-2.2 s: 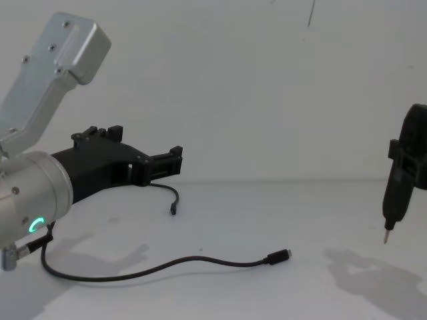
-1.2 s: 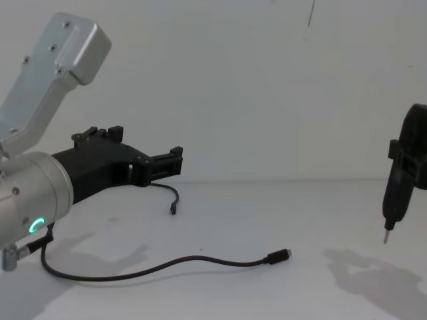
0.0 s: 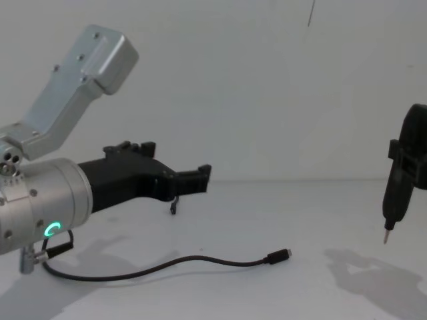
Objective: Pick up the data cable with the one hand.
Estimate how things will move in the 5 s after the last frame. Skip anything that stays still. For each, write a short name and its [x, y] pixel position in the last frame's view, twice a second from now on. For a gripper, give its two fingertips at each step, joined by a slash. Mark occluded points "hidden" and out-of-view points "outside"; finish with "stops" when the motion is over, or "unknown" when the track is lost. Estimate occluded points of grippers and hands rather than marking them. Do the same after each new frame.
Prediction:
left gripper: [207, 171]/[151, 147] [232, 200]/[183, 174] [245, 208]/[201, 182] [240, 217]/[201, 189] [228, 233]/[192, 202] [215, 248]/[184, 216] [209, 258]/[180, 225] [211, 266]/[182, 233] [215, 269]/[186, 236] [218, 270]/[188, 237] [221, 273]/[195, 242]

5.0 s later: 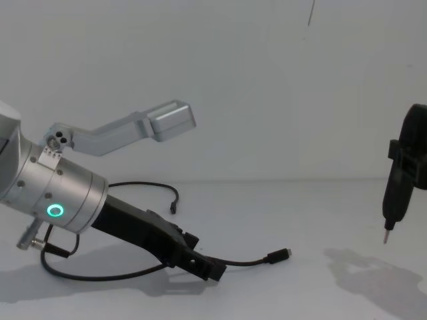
black data cable: [145, 245] [145, 245] [142, 243] [149, 241] [163, 237] [174, 229] [174, 224] stops
black voltage tester pen: [405, 168] [405, 168] [405, 168] [402, 149] [397, 122] [391, 120] [391, 116] [386, 109] [381, 112] [384, 114] [386, 116]
left gripper: [221, 273]/[195, 242] [215, 267]/[202, 249] [208, 261]/[205, 253] [217, 257]/[215, 251] [232, 251]/[230, 244] [237, 235]/[237, 227] [236, 228]/[236, 219] [235, 225]/[235, 216] stops
right gripper: [402, 161]/[393, 149] [402, 161]/[393, 149] [402, 161]/[393, 149] [400, 138]/[391, 129] [396, 107]/[387, 101] [390, 105]/[382, 99] [393, 98]/[383, 93] [386, 88]/[377, 85] [378, 91]/[370, 88] [382, 94]/[373, 90] [385, 96]/[376, 92]

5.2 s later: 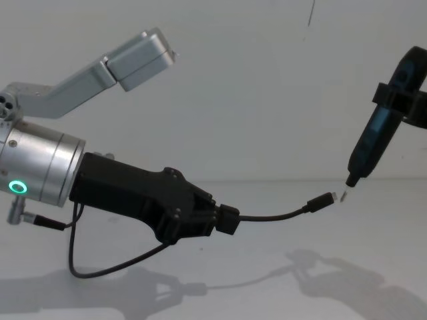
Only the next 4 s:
right gripper: [386, 97]/[378, 93] [384, 96]/[376, 92] [383, 95]/[374, 91] [380, 94]/[372, 90] stops

